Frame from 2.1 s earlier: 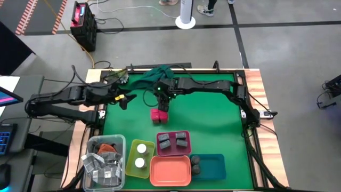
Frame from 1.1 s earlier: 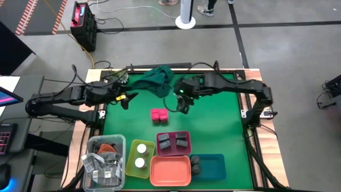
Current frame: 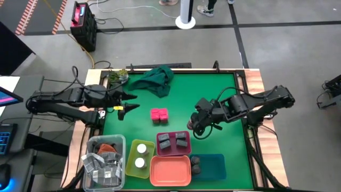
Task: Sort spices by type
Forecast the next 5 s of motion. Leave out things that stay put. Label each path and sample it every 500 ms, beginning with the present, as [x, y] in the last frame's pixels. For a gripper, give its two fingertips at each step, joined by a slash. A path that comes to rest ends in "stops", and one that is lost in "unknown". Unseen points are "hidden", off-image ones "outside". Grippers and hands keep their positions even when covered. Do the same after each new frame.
dark-capped round spice jar: [192, 124] [202, 139] [207, 152] [211, 166] [211, 163] stops
robot's left gripper: [138, 98]/[140, 105] [142, 99]/[146, 104] [143, 102]/[147, 106] [142, 107]/[146, 113] [140, 111]/[144, 117] [144, 114]/[149, 121] [146, 109]/[150, 115] [152, 101]/[155, 109] [150, 103]/[153, 110] [155, 105]/[160, 109] [149, 98]/[155, 104]
robot's right gripper: [193, 121]/[198, 115] [202, 138]/[205, 129] [209, 155]/[210, 145] [211, 164]/[213, 155] [211, 161]/[213, 152] [211, 163]/[213, 152] [207, 151]/[210, 141] [186, 115]/[193, 111] [181, 101]/[187, 96] [176, 101]/[177, 92] [179, 101]/[180, 91]

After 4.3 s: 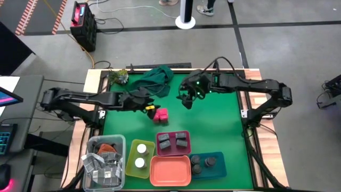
pink-lidded spice tin: [155, 116] [155, 116] [155, 116] [155, 116] [155, 116] [155, 116] [156, 116] [154, 115] [150, 115] [162, 140] hidden
robot's left gripper: [155, 101]/[160, 106] [150, 102]/[156, 107] [149, 96]/[155, 104] [151, 103]/[156, 114] [153, 105]/[155, 118] [155, 108]/[157, 120] [155, 112]/[156, 123] [153, 115]/[155, 123] [148, 111]/[150, 120] [161, 134]/[162, 144] [158, 164]/[160, 176]
robot's right gripper: [177, 98]/[180, 90] [176, 102]/[177, 92] [180, 103]/[181, 93] [181, 105]/[182, 96] [181, 106]/[182, 97] [180, 106]/[181, 97] [180, 106]/[181, 96] [181, 106]/[182, 97] [182, 105]/[183, 96] [188, 96]/[190, 87] [192, 93]/[195, 84]

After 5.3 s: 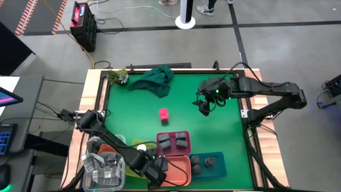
robot's left gripper: [159, 164]/[160, 177] [159, 164]/[160, 178] [157, 155]/[159, 170] [158, 127]/[164, 140] [165, 109]/[167, 122] [162, 102]/[165, 114] [163, 106]/[165, 118] [163, 108]/[165, 120] [165, 109]/[166, 122] [166, 112]/[167, 122] [164, 107]/[167, 116]
robot's right gripper: [192, 102]/[196, 93] [194, 115]/[198, 105] [183, 117]/[187, 107] [179, 110]/[181, 100] [205, 102]/[208, 91] [201, 107]/[204, 97] [198, 106]/[201, 96] [197, 104]/[200, 94] [197, 104]/[200, 94] [197, 102]/[200, 93] [198, 100]/[201, 90]

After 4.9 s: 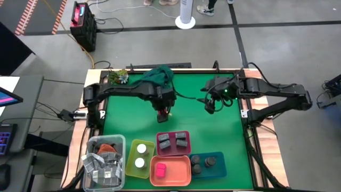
pink-lidded spice tin: [163, 111] [170, 115] [172, 139] [174, 164] stops
robot's left gripper: [163, 109]/[165, 118] [170, 109]/[173, 119] [171, 140]/[172, 152] [178, 162]/[177, 175] [176, 164]/[176, 176] [175, 157]/[175, 173] [161, 127]/[166, 140] [154, 104]/[160, 111] [145, 99]/[150, 103] [136, 101]/[140, 103] [136, 101]/[137, 103]
robot's right gripper: [197, 100]/[201, 91] [204, 92]/[208, 83] [206, 97]/[211, 90] [206, 107]/[211, 100] [208, 110]/[214, 103] [207, 107]/[212, 100] [213, 102]/[214, 96] [218, 95]/[219, 89] [226, 98]/[224, 93] [222, 103]/[219, 99] [224, 103]/[220, 98]

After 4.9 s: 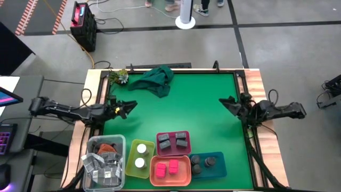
robot's left gripper: [137, 102]/[138, 103] [136, 104]/[136, 105] [135, 106]/[136, 106] [134, 106]/[135, 107] [135, 107]/[135, 108] [134, 105]/[134, 105] [132, 98]/[133, 98] [134, 97]/[135, 97] [144, 85]/[146, 86] [147, 80]/[153, 86] [152, 89]/[152, 89]
robot's right gripper: [223, 103]/[219, 99] [221, 106]/[217, 102] [214, 110]/[213, 105] [213, 112]/[214, 103] [213, 112]/[214, 103] [214, 108]/[213, 104] [215, 104]/[214, 103] [215, 100]/[215, 98] [214, 101]/[215, 99] [214, 104]/[214, 102] [214, 105]/[214, 104]

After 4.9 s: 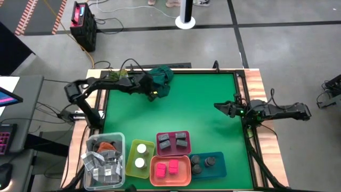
dark green cloth: [155, 81] [155, 81] [155, 81] [152, 90] [150, 99] [144, 107] stops
robot's left gripper: [151, 88]/[151, 89] [147, 101]/[147, 101] [155, 79]/[158, 84] [154, 82]/[156, 87] [151, 97]/[151, 97] [137, 98]/[138, 100] [142, 101]/[144, 105] [139, 104]/[140, 106] [138, 105]/[138, 106] [138, 107]/[139, 108] [137, 112]/[137, 113]
robot's right gripper: [214, 105]/[214, 104] [215, 105]/[214, 103] [215, 105]/[214, 104] [215, 104]/[214, 103] [216, 104]/[214, 103] [216, 104]/[214, 103] [217, 103]/[215, 102] [214, 110]/[212, 107] [217, 107]/[214, 104] [211, 113]/[211, 109] [210, 115]/[211, 109]

